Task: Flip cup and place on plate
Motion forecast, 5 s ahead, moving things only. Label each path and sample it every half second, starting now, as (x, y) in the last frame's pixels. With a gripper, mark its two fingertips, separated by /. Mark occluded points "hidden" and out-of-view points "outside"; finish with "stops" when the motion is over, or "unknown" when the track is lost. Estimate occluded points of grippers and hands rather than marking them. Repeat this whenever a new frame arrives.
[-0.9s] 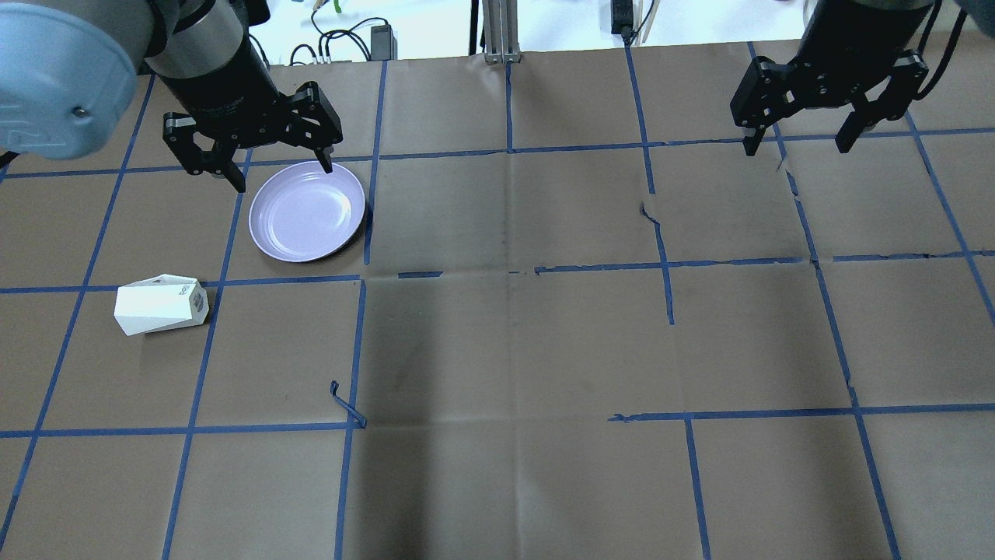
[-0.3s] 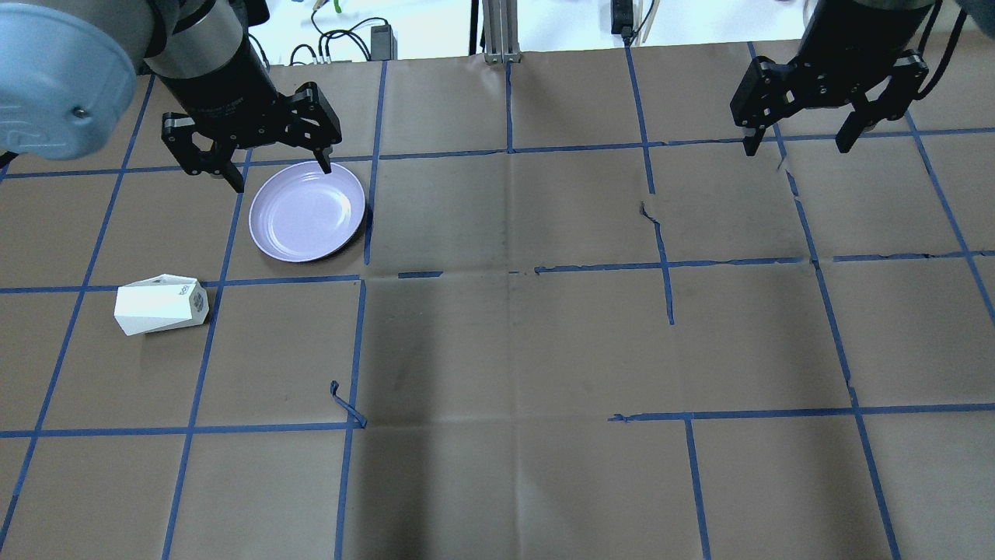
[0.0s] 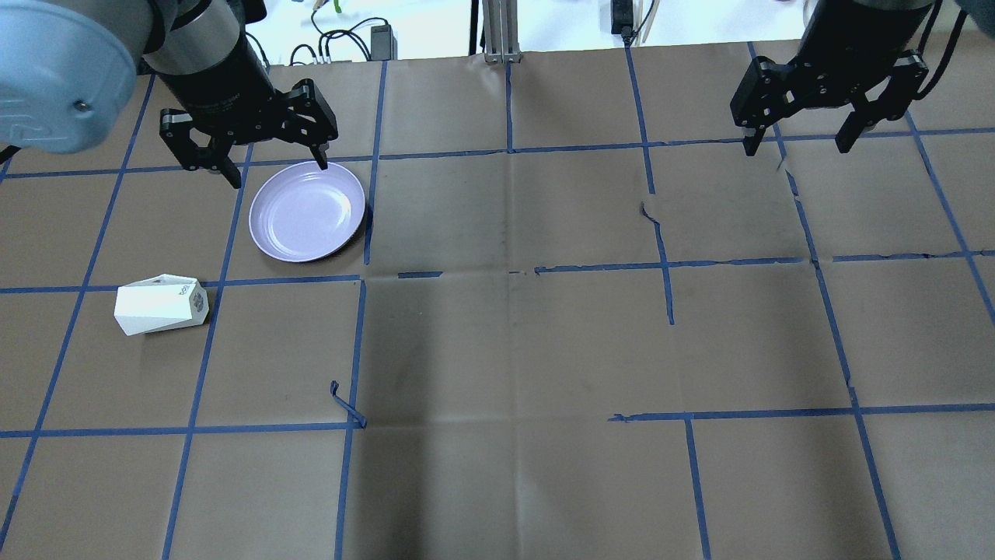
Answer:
white faceted cup: (162, 305) (162, 305) (162, 305) (162, 305) (162, 305) (162, 305) (154, 299) (136, 285) (119, 272) (94, 248) (92, 205)
robot's left gripper: (241, 181)/(319, 163) (137, 160)/(207, 141) outside/(51, 184) outside/(25, 214) (49, 276)/(52, 253) (107, 303)/(84, 285) (141, 295)/(111, 277) (146, 286)/(126, 273) (129, 272)/(127, 271) (66, 226)/(64, 225) (73, 174)/(72, 172)

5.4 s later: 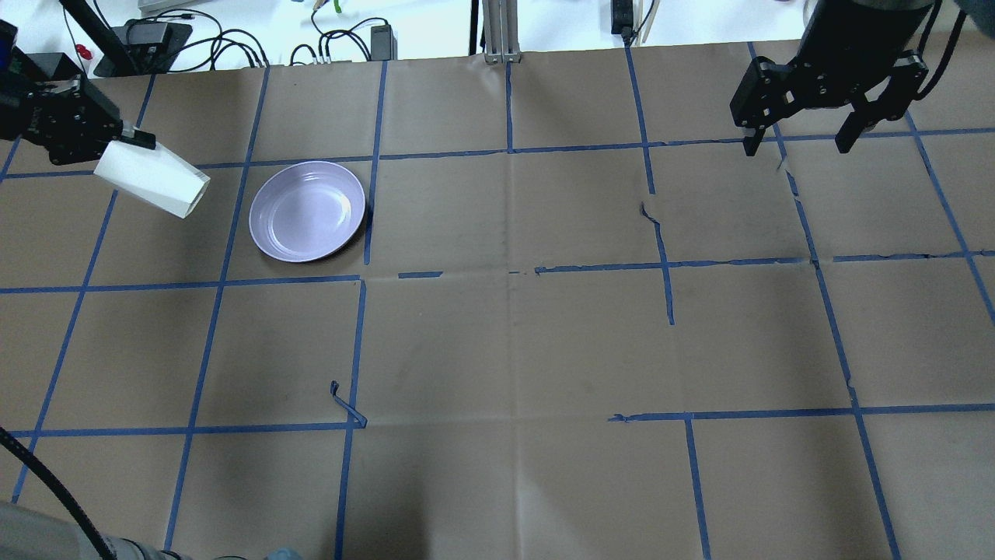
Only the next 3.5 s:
white faceted cup: (151, 176) (229, 150) (264, 170) (292, 191) (300, 207) stops
robot's left gripper: (154, 145)/(155, 143) (250, 124)/(253, 123) (286, 137)/(289, 136) (308, 170)/(311, 170) (311, 186)/(319, 186) (284, 187)/(323, 185) (248, 201)/(317, 194) (259, 218)/(336, 207)

